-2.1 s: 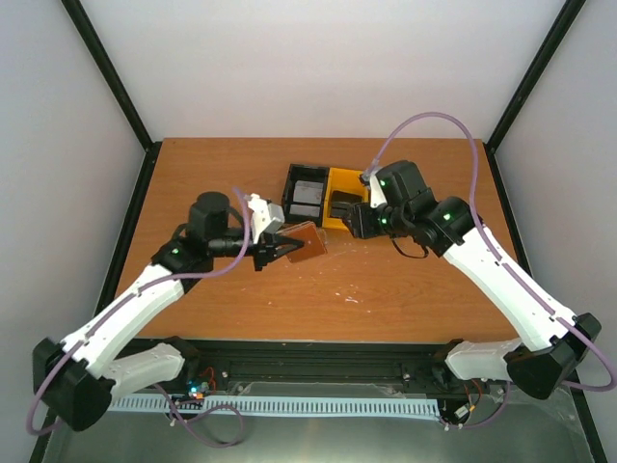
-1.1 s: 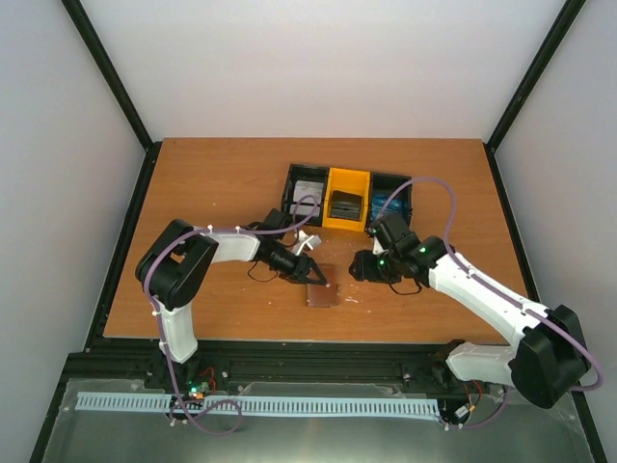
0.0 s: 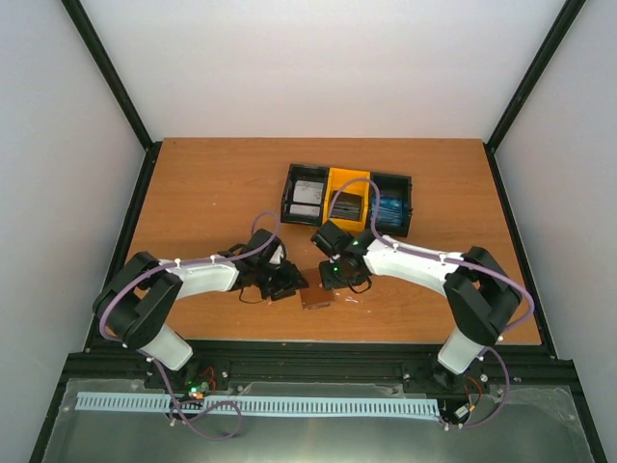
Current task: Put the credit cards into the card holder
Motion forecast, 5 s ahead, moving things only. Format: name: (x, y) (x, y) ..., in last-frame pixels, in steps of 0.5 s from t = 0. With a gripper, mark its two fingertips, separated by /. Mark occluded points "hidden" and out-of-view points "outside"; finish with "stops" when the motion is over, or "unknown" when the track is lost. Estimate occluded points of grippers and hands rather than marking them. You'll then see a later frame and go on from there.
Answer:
robot's right gripper: (325, 282)/(342, 280) (322, 284)/(336, 280) (327, 284)/(336, 281) (328, 284)/(329, 284) (322, 288)/(322, 288) (324, 287)/(324, 287) stops

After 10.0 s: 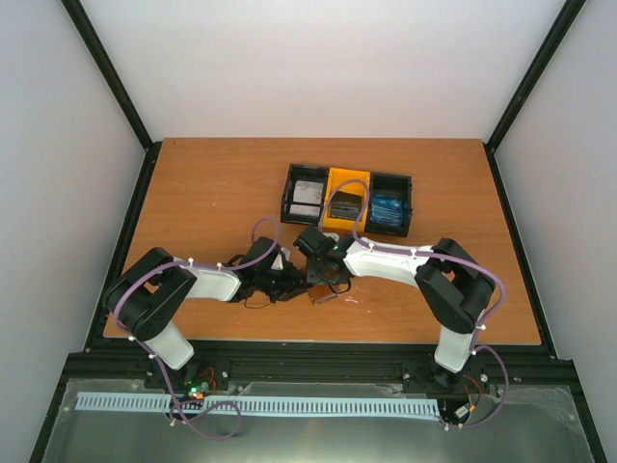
robot's right gripper: (317, 276)/(324, 276) (318, 277)/(325, 277) (319, 273)/(324, 273) (325, 270)/(329, 271) (324, 273)/(327, 273) (324, 275)/(327, 275) (324, 274)/(325, 275) (322, 276)/(323, 276) (320, 264)/(326, 265) (328, 273)/(332, 274) (327, 275)/(331, 276)

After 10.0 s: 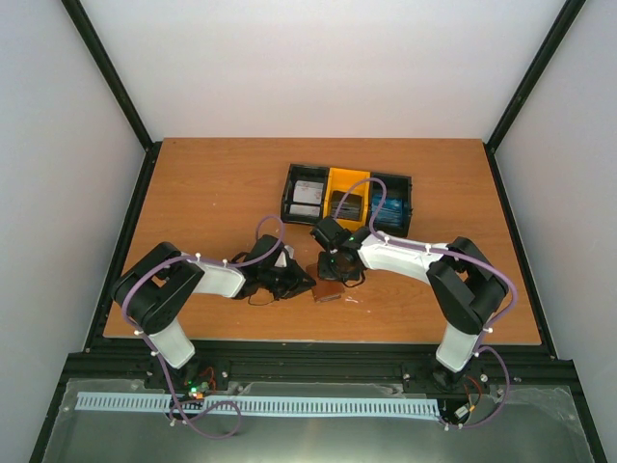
robot's left gripper: (310, 288)/(314, 285) (310, 288)/(314, 285) (310, 289)/(314, 286) (311, 287)/(315, 284) (311, 287)/(315, 284) (311, 287)/(315, 284) (311, 287)/(315, 284) (311, 287)/(315, 285) (311, 288)/(315, 285) (311, 287)/(315, 285) (291, 277)/(301, 272)
robot's right gripper: (330, 275)/(330, 275) (329, 276)/(329, 276) (330, 282)/(330, 282) (325, 272)/(328, 272) (331, 273)/(333, 273) (331, 274)/(332, 274) (330, 275)/(331, 275) (329, 275)/(330, 275) (330, 276)/(331, 276) (330, 277)/(330, 277) (340, 245)/(347, 247)

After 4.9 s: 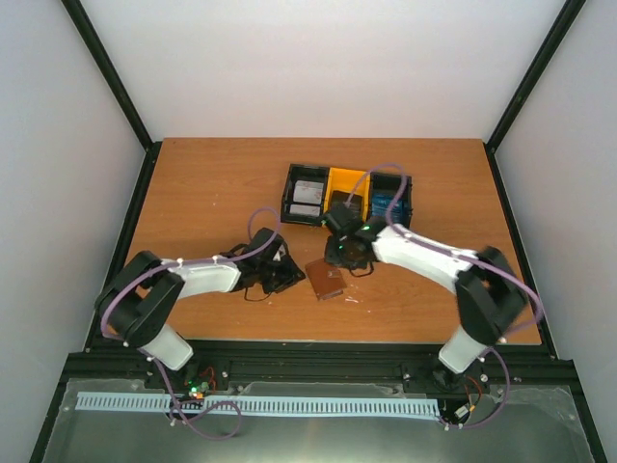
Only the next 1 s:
robot's left gripper: (296, 280)/(304, 276) (252, 231)/(277, 228) (191, 212)/(226, 209)
robot's right gripper: (335, 258)/(340, 259) (399, 224)/(421, 229) (452, 226)/(498, 238)

